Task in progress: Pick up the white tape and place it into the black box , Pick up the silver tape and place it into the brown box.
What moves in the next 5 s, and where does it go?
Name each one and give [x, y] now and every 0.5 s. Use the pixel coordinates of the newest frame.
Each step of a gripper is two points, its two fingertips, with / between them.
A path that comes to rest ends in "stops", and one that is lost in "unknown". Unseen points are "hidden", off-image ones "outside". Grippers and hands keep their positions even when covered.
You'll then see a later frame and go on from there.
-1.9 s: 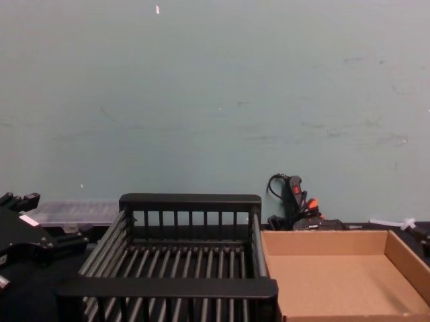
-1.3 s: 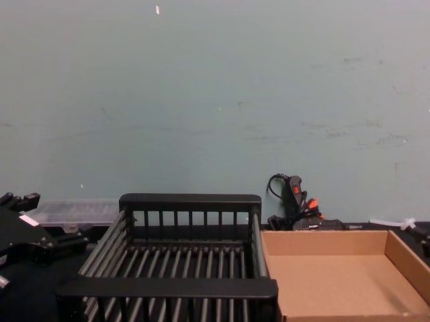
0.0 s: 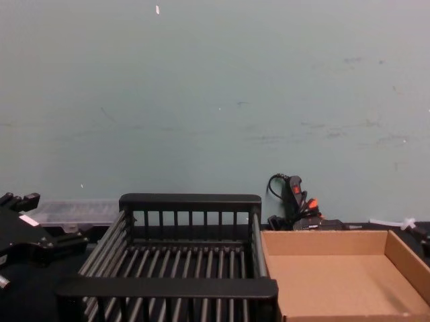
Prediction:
robot's right gripper: [417, 225]/outside [412, 220]/outside [400, 222]/outside [388, 252]/outside [394, 303]/outside outside outside outside outside outside outside

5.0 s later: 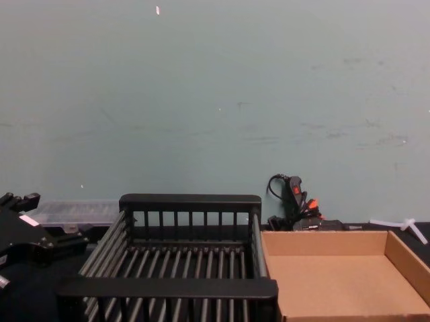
silver tape roll: hidden hidden hidden [409, 317] [405, 263] [383, 241] [361, 241] [350, 255] [351, 265] [355, 273] [353, 273]
robot's right gripper: outside outside outside [418, 304]/[429, 300] [417, 247]/[427, 243] [394, 221]/[403, 218] [368, 223]/[377, 220] [356, 239]/[365, 236] [356, 240]/[365, 237] [344, 243]/[374, 233] [338, 246]/[381, 232]

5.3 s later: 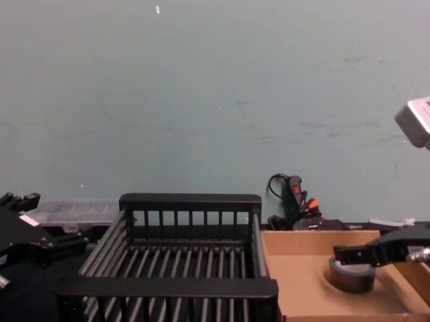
robot's right gripper: [338, 246]/[381, 232] [339, 235]/[382, 221] [343, 230]/[388, 213] [343, 263]/[388, 240] outside/[370, 300] outside outside outside outside outside outside

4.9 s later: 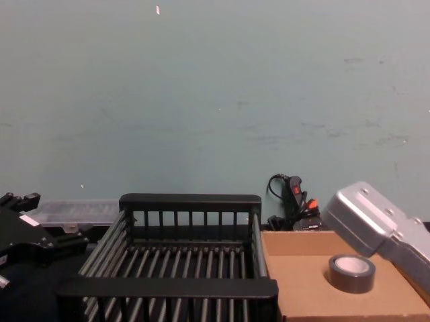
white tape roll: hidden hidden hidden hidden hidden hidden [276, 316] [281, 287] [265, 240] [232, 216] [207, 215]
robot's right gripper: outside outside outside outside outside outside [299, 311]/[304, 306] [300, 261]/[305, 257] [288, 201]/[293, 198] [252, 185]/[257, 182] [224, 182]/[229, 179]

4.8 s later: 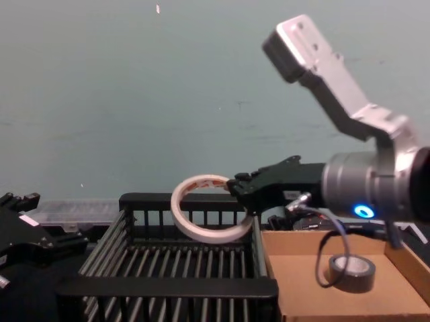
white tape roll: [212, 209] [198, 225] [193, 238] [195, 246] [202, 252] [208, 259] [215, 265] stops
robot's right gripper: [232, 180]/[237, 177] [217, 194]/[221, 191] [212, 210]/[217, 206] [212, 212]/[217, 209] [202, 218]/[223, 203] [193, 225]/[231, 196] [192, 218]/[233, 189] [231, 185]/[276, 160] [303, 182]/[352, 158] [361, 222]/[411, 197] [367, 248]/[417, 224]

